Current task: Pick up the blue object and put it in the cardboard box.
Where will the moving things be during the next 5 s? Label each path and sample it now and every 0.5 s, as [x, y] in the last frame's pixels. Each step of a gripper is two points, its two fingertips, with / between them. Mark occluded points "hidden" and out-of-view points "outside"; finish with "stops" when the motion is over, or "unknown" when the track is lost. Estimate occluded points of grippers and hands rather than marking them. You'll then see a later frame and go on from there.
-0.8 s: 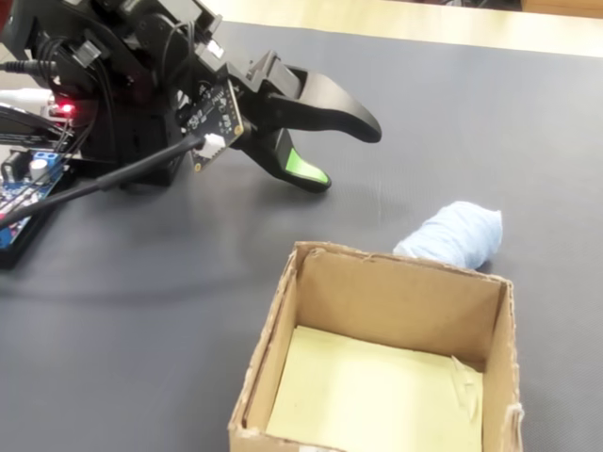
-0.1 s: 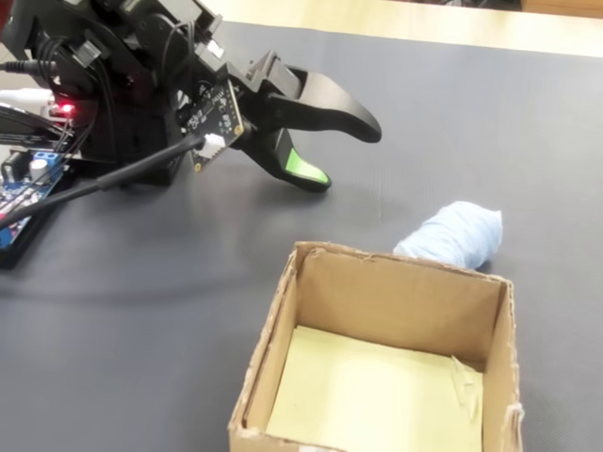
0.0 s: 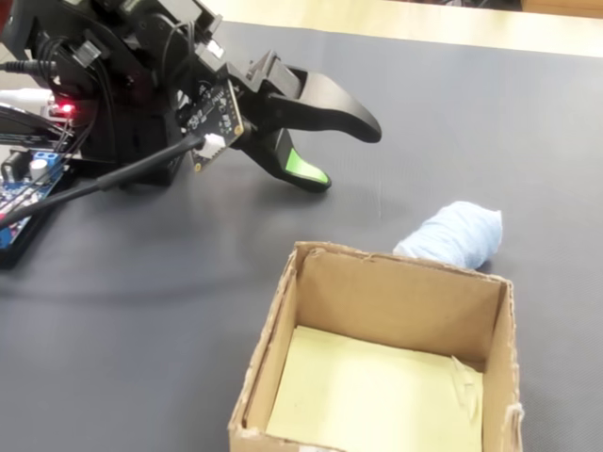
light blue yarn spool: [449, 243] [449, 243] [449, 243] [449, 243] [449, 243] [449, 243] [449, 243] [449, 243] [449, 244] [447, 244] [468, 186]
gripper: [362, 155]/[325, 182] [362, 155]/[325, 182] [362, 155]/[325, 182] [362, 155]/[325, 182] [363, 155]/[326, 182] [372, 155]/[336, 176] [427, 113]/[387, 136] [478, 159]/[425, 166] [485, 245]/[433, 234] [466, 259]/[438, 254] [531, 125]/[501, 143]

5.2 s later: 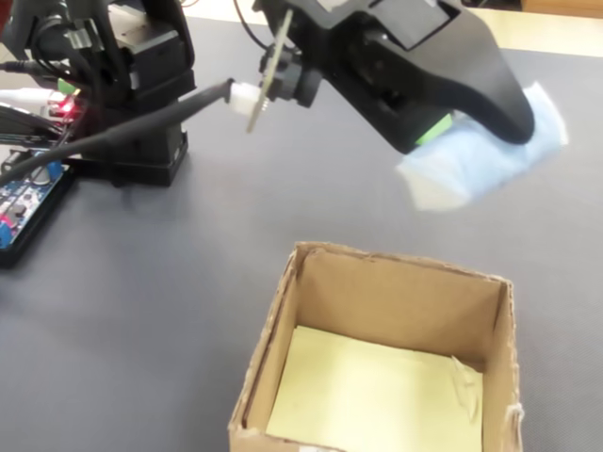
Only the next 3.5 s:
light blue yarn spool: [483, 148] [405, 287] [397, 395] [378, 379] stops
gripper: [539, 136]/[510, 159] [456, 293]/[437, 298] [450, 299]/[418, 302] [480, 150]/[446, 184] [414, 117]/[382, 154] [378, 142]/[343, 173] [363, 160]/[326, 185] unknown

